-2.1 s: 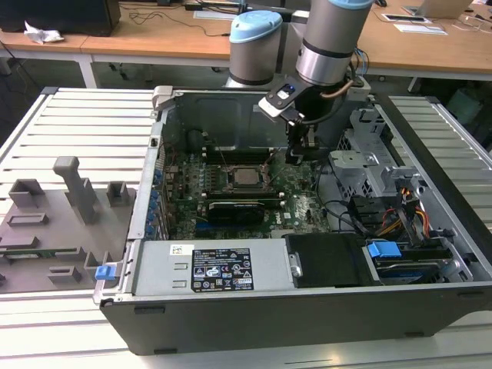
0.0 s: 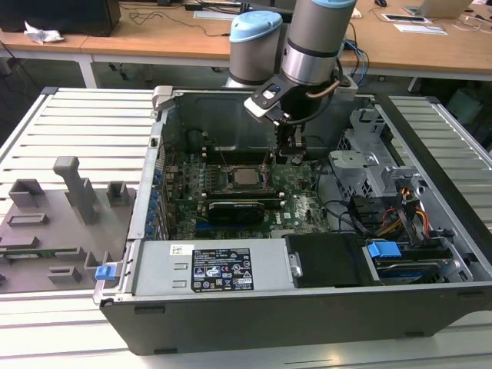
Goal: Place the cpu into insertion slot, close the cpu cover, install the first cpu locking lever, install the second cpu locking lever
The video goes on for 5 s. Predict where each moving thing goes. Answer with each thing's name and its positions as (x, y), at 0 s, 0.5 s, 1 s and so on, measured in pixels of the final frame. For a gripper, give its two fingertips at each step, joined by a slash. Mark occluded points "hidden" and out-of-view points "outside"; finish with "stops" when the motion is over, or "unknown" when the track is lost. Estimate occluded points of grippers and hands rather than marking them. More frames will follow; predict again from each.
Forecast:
metal CPU socket cover: (267, 165) (264, 165) (255, 171) (248, 176) stops
gripper: (279, 163)/(279, 162) (276, 163)/(276, 163) (271, 163)/(271, 163) (266, 164)/(265, 164) (257, 169)/(257, 169) (249, 172)/(249, 172) (244, 174)/(244, 174) stops

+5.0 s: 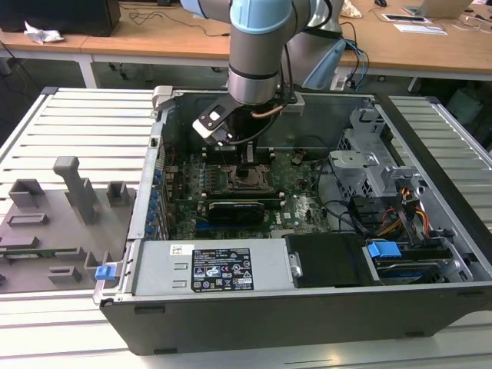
gripper: (242, 176)/(241, 176) (245, 176)/(245, 176) (249, 176)/(249, 176) (250, 174)/(250, 174) (250, 172)/(250, 171) (250, 169)/(250, 169) (251, 165)/(250, 165) (251, 161)/(251, 161) (252, 151)/(252, 151) stops

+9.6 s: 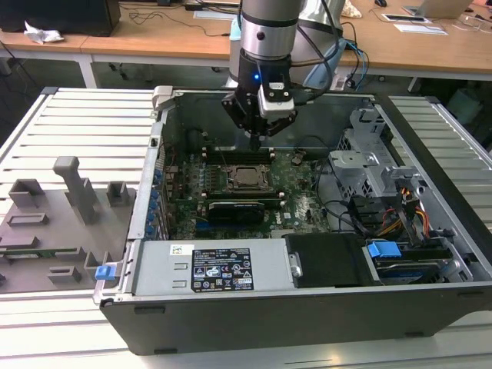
gripper: (254, 149)/(254, 149) (254, 149)/(254, 149) (255, 149)/(254, 149) (255, 149)/(254, 149) (255, 149)/(254, 150) (255, 150)/(254, 150) (255, 150)/(254, 150) (253, 150)/(252, 150) (246, 150)/(245, 150) (241, 150)/(241, 150) (241, 151)/(240, 151)

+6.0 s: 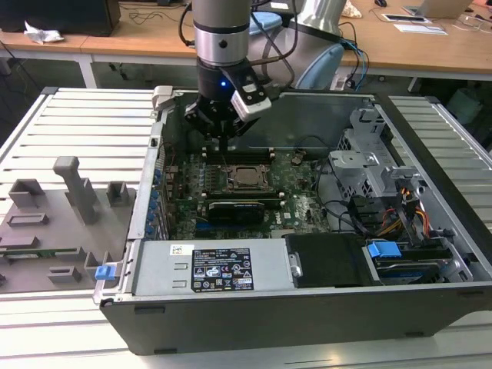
metal CPU locking lever: (223, 156) (223, 156) (223, 156) (223, 156) (223, 156) (224, 156) (235, 157) (242, 158) stops
gripper: (225, 153)/(224, 153) (215, 155)/(214, 155) (211, 155)/(211, 155) (211, 151)/(210, 151) (210, 148)/(210, 149) (214, 148)/(214, 148) (223, 148)/(222, 148) (235, 148)/(234, 148) (241, 149)/(240, 149) stops

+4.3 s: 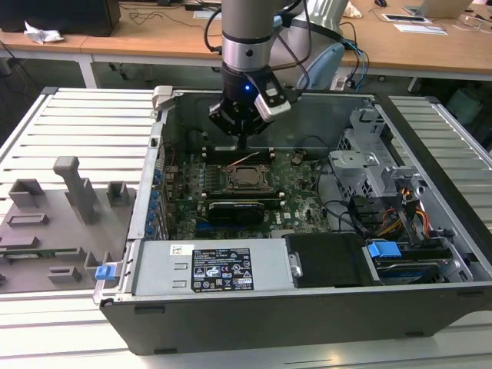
gripper: (241, 149)/(241, 149) (242, 151)/(242, 151) (245, 153)/(244, 153) (245, 154)/(245, 154) (248, 155)/(248, 155) (252, 158)/(251, 158) (253, 160)/(252, 160) (253, 162)/(253, 162) stops

